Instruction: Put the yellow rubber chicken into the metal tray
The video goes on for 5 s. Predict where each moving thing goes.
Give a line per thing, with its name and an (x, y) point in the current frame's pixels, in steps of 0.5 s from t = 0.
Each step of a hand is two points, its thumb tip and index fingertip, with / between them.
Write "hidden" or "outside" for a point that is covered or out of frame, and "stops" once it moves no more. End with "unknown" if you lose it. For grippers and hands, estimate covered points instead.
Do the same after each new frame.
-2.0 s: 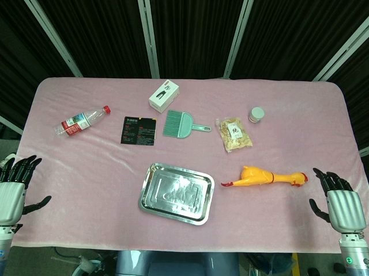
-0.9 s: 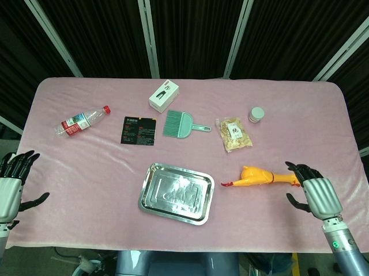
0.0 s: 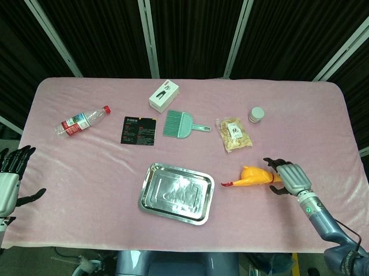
yellow rubber chicken: (263, 178) (263, 178) (263, 178) (261, 175) (258, 172) (253, 171) (243, 170) (221, 171) (203, 169) (199, 167) (198, 167)
left robot hand: (46, 189)/(35, 148) (47, 190)/(38, 149) (46, 191)/(36, 150) (45, 192)/(34, 151) (51, 191)/(43, 150) (66, 191)/(65, 150) (100, 187)/(107, 151) (144, 186)/(156, 150) (176, 185)/(189, 150) (186, 180)/(195, 153) (189, 174)/(194, 155)
right robot hand: (270, 186)/(264, 159) (276, 184)/(271, 163) (273, 183)/(270, 169) (270, 181)/(268, 170) (269, 179)/(269, 168) (265, 179)/(265, 168) (254, 179)/(254, 166) (234, 179)/(233, 167) (217, 178)/(216, 164) (212, 175)/(211, 162) (212, 174)/(212, 161)

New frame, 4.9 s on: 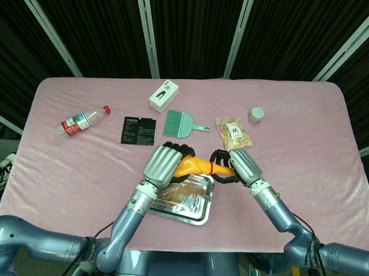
left robot hand: (189, 175)/(194, 155) (190, 173)/(194, 153) (189, 174)/(193, 145) (188, 175)/(194, 145) (187, 175)/(194, 152) (186, 175)/(193, 151) (189, 176)/(194, 144) (189, 177)/(194, 152) (189, 176)/(194, 156) (188, 175)/(193, 152) (187, 176)/(192, 141)

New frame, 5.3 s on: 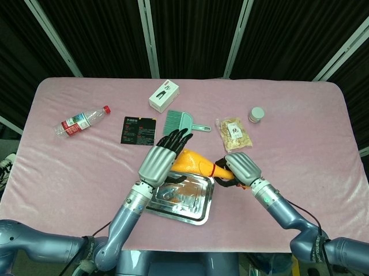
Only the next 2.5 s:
yellow rubber chicken: (201, 167) (197, 177) (184, 191) (181, 194) (183, 191) (184, 189)
left robot hand: (186, 177)/(192, 135) (152, 172)/(152, 128) (115, 171)/(110, 126) (106, 170)/(100, 127) (103, 167)/(94, 124) (87, 165)/(75, 122)
right robot hand: (215, 177)/(216, 164) (212, 186)/(212, 173) (201, 199)/(199, 186) (200, 204)/(188, 180) (205, 204)/(187, 171) (231, 182)/(222, 155)

